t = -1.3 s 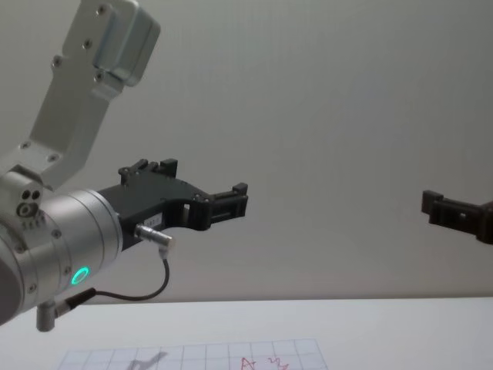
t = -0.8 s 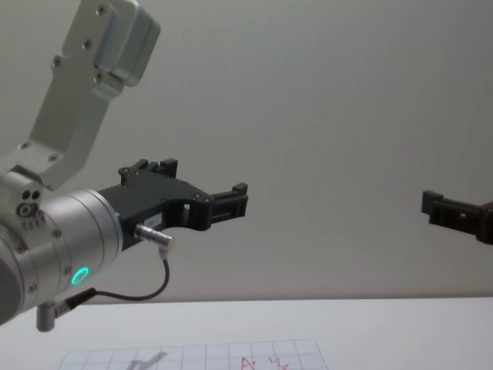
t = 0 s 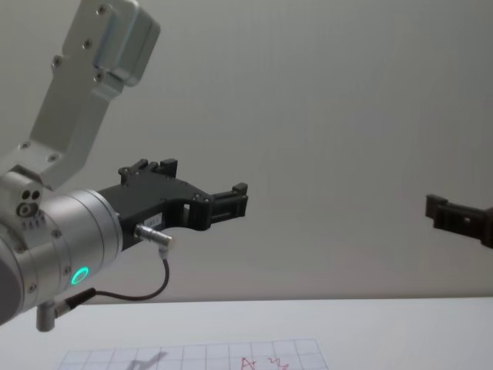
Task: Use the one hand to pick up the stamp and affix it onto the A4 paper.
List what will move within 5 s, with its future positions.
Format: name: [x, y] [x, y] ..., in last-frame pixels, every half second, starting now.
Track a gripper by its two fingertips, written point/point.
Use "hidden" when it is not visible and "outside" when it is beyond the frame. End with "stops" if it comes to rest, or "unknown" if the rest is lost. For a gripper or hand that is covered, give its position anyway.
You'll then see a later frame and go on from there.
wooden stamp: hidden hidden hidden hidden hidden hidden hidden [453, 334] [367, 328] [286, 368] hidden
right gripper: [431, 204]/[491, 185] [488, 254]/[491, 234] outside outside outside outside outside [449, 338]/[472, 326] [365, 332]/[388, 321] [286, 368]/[307, 367] outside

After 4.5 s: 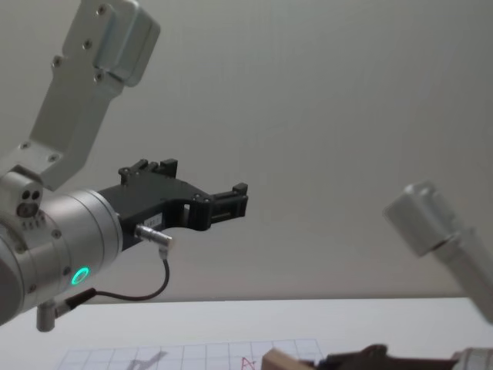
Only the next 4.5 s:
wooden stamp: [286, 368] hidden hidden [293, 304] [394, 281] [475, 264] hidden hidden hidden hidden
right gripper: [286, 368]/[307, 367] outside outside [290, 311]/[313, 301] [392, 288]/[413, 277] [475, 269]/[491, 258] outside outside outside outside

